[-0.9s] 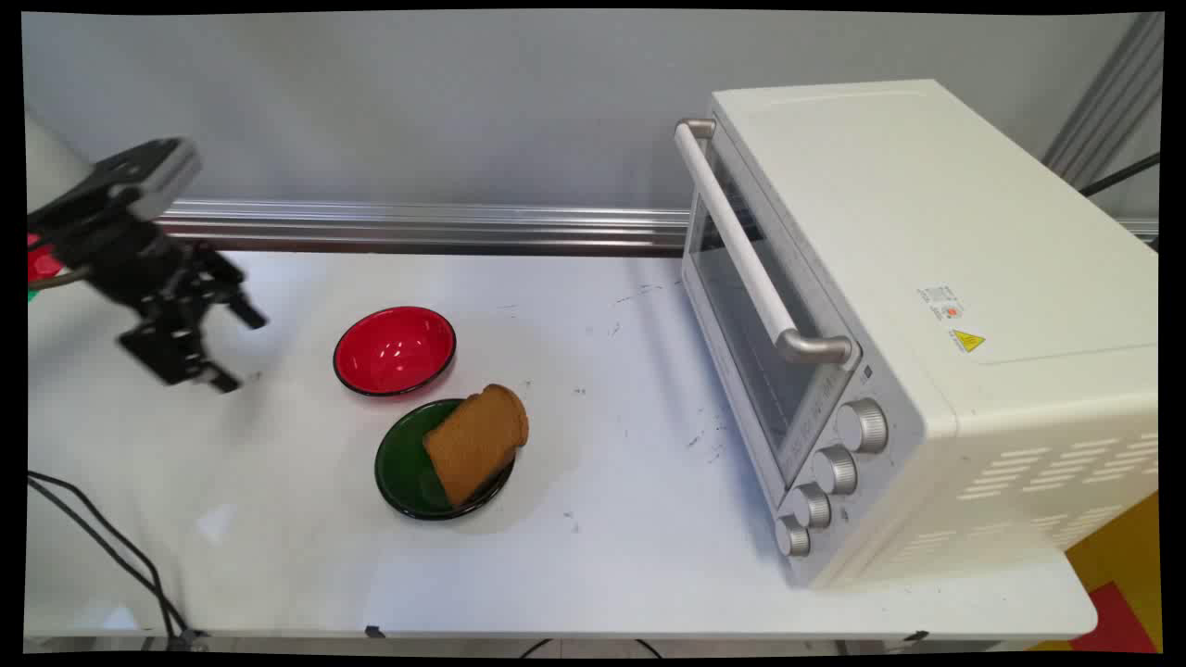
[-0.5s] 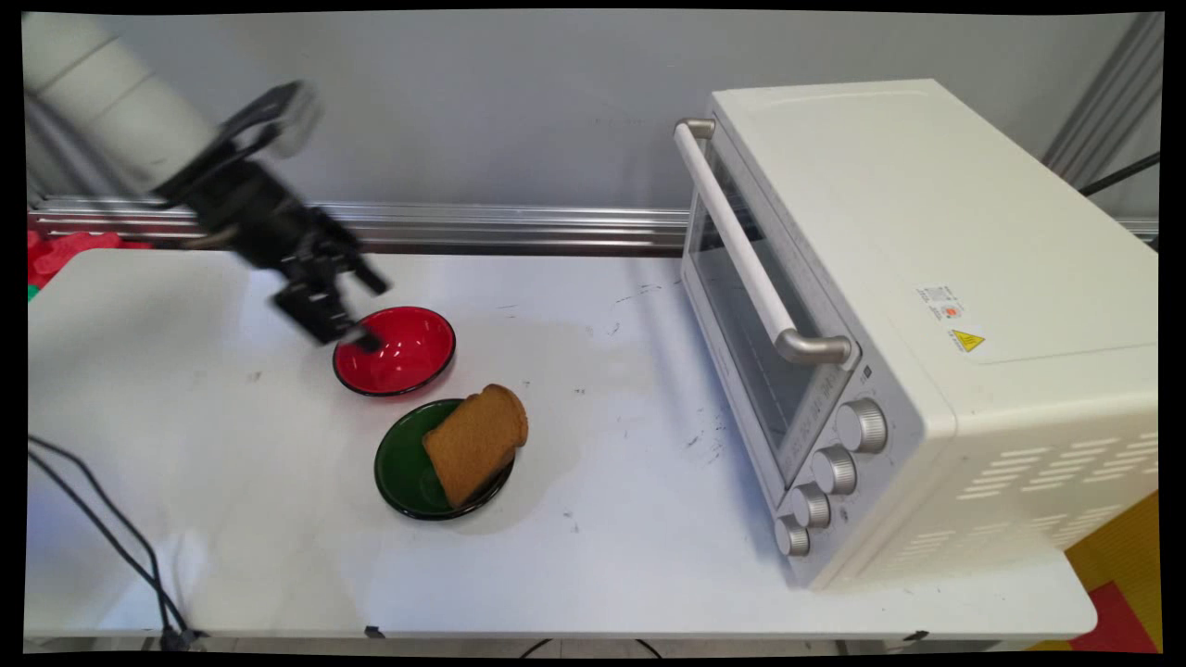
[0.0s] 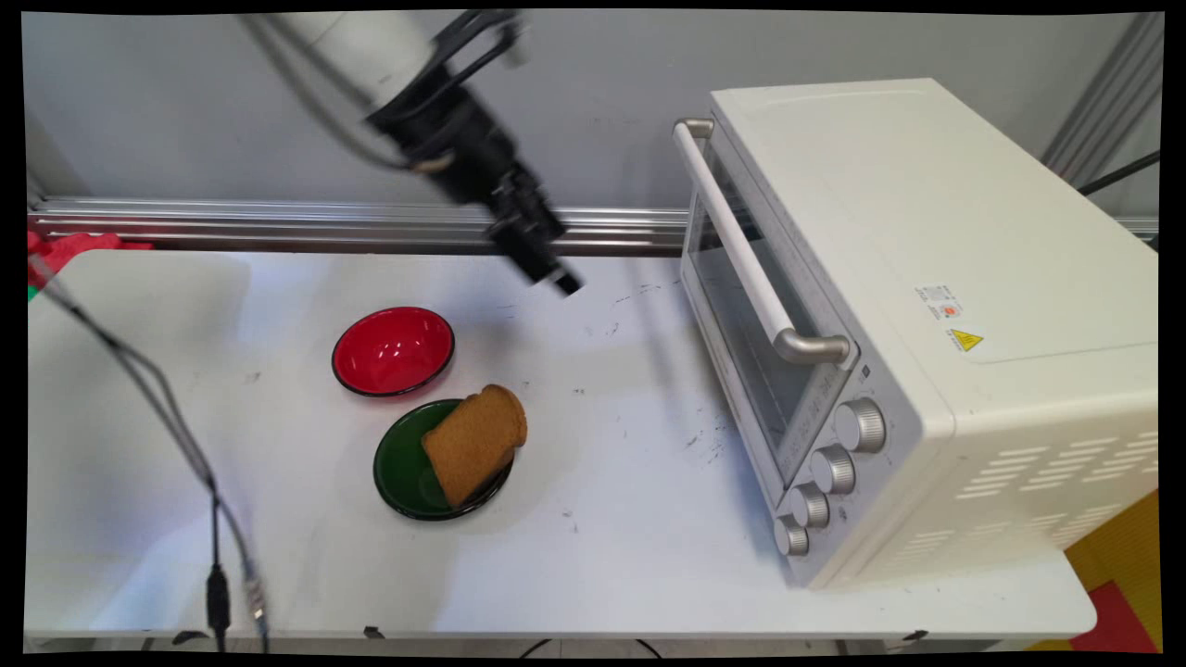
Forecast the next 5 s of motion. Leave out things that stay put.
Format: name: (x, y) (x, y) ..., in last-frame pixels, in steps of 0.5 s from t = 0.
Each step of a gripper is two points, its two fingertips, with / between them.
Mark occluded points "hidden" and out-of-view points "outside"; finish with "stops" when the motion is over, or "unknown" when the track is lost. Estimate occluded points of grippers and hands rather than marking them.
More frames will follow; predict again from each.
toaster oven glass door with handle: (752, 296) (752, 296) (752, 296) (752, 296) (752, 296) (752, 296) (751, 297) (740, 300) (714, 306) (687, 313) (665, 324)
black robot gripper: (573, 289)/(561, 232) (637, 246)/(620, 192) (700, 203)/(678, 152) (741, 176)/(717, 129) (734, 182)/(717, 139) (746, 197)/(731, 160) (753, 217)/(738, 184) (735, 239)/(722, 207) (692, 259)/(683, 231) (650, 278)/(644, 256) (625, 304)/(619, 285)

